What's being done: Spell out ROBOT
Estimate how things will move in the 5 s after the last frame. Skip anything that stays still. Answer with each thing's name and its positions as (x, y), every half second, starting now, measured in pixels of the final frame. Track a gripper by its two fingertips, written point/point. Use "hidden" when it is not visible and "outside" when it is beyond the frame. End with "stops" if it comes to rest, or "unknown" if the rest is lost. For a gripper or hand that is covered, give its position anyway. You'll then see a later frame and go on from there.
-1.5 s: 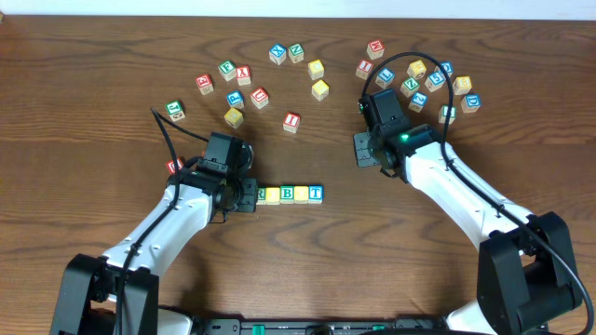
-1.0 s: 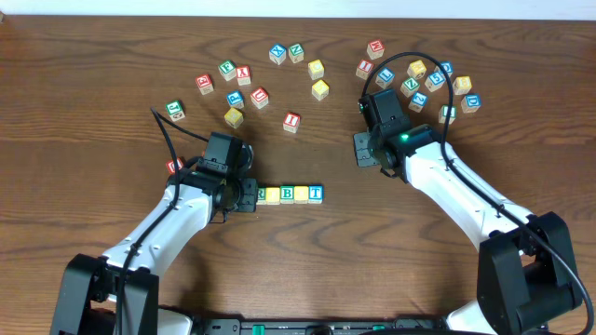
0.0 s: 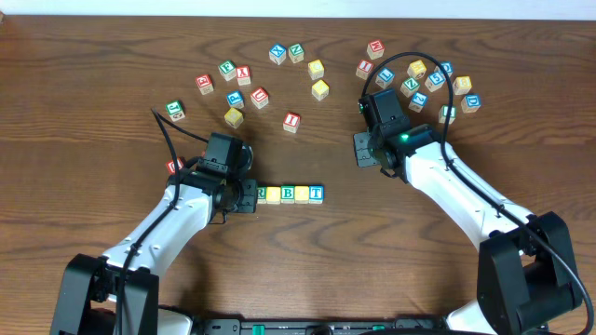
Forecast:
robot's left gripper: (242, 196)/(248, 197) (242, 197)/(248, 197) (244, 197)/(250, 198) (241, 198)/(247, 198) (219, 195)/(238, 196) (193, 167)/(237, 165) (190, 163)/(235, 161) (190, 163)/(235, 161) (190, 163)/(235, 161) (172, 171)/(220, 167) (157, 175)/(205, 164)
robot's right gripper: (372, 145)/(372, 145) (372, 145)/(372, 145) (371, 145)/(371, 145) (372, 145)/(372, 145) (372, 145)/(372, 145) (359, 144)/(402, 137) stops

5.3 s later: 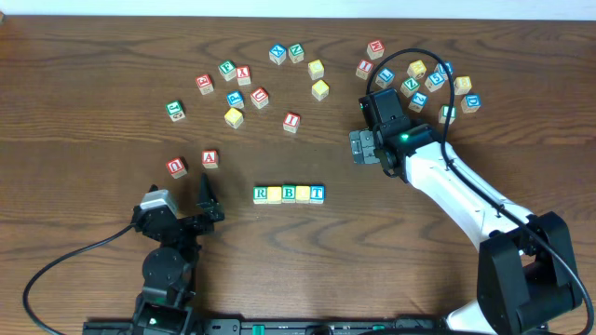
robot's left gripper: (155, 186)/(202, 175) (147, 197)/(193, 184) (142, 197)/(189, 184) (145, 195)/(194, 185) (147, 194)/(197, 186) (160, 190)/(211, 191) (169, 194)/(218, 197) (162, 188)/(214, 192) stops

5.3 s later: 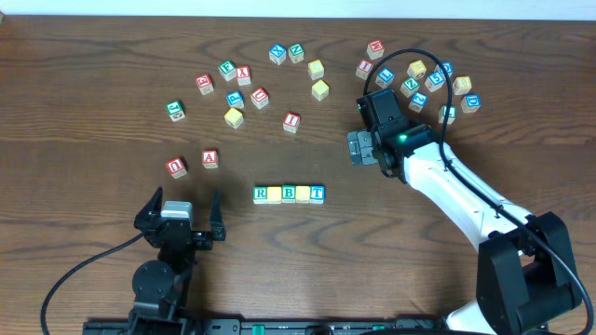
robot's right gripper: (360, 143)/(404, 136) (360, 143)/(404, 136) (360, 144)/(404, 136) (372, 107)/(423, 101) (422, 139)/(476, 135) (425, 170)/(480, 162) (420, 190)/(472, 181) (430, 192)/(482, 187) (435, 190)/(487, 189) (440, 188)/(490, 191) (440, 188)/(490, 191)

